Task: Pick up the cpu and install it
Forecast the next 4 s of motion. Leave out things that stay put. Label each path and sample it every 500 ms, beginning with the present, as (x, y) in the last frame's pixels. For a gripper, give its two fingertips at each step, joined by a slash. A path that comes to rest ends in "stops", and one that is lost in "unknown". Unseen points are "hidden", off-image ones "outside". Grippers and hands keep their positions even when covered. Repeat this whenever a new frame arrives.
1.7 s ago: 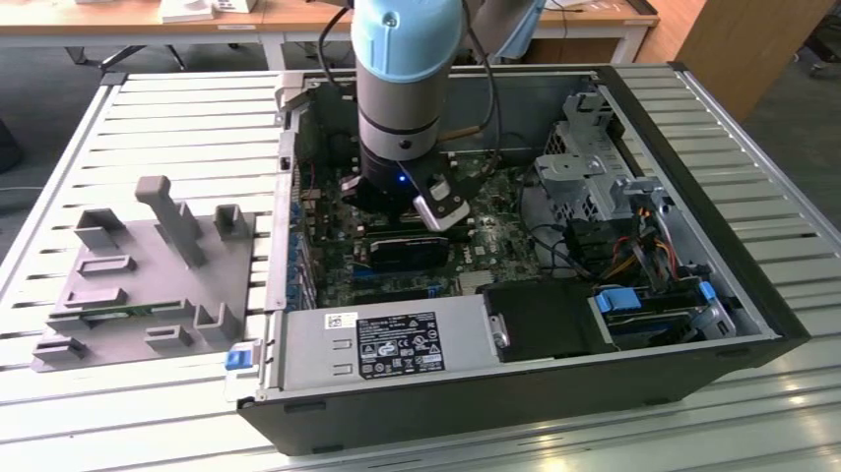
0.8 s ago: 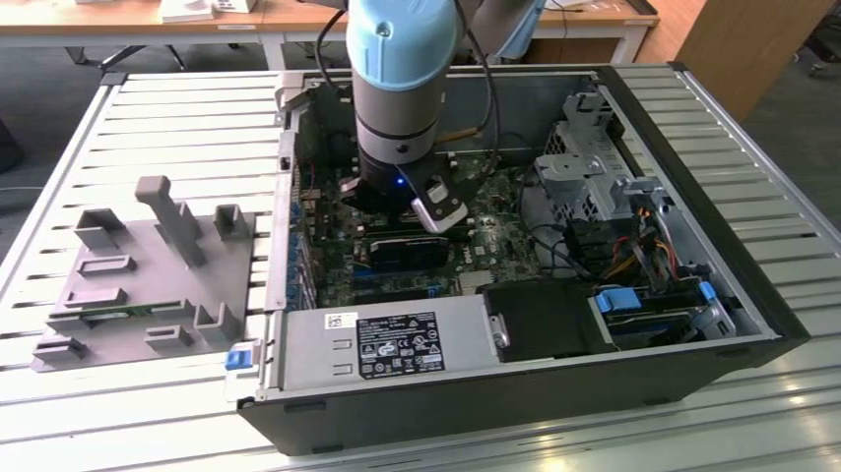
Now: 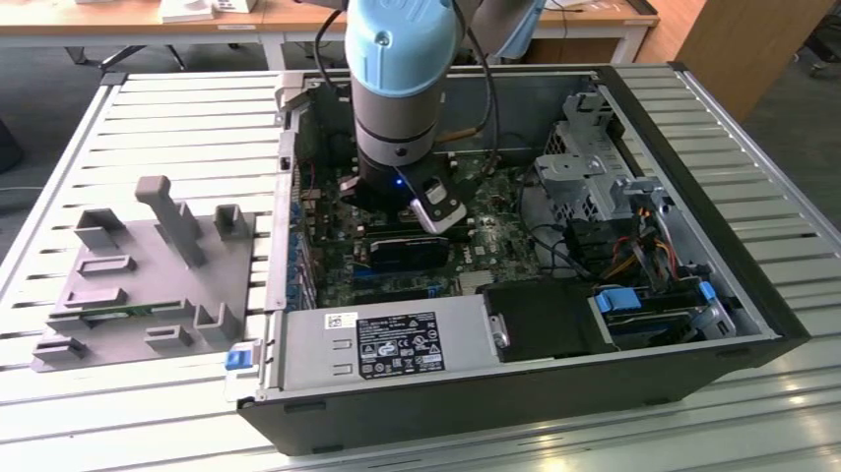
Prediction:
gripper: (393, 226)/(392, 226) (392, 226)/(392, 226) (392, 226)/(391, 226) (391, 226)/(390, 227) (391, 225)/(390, 225) (390, 221)/(390, 221) (390, 215)/(390, 215) (390, 207)/(390, 207) (390, 201)/(389, 201)

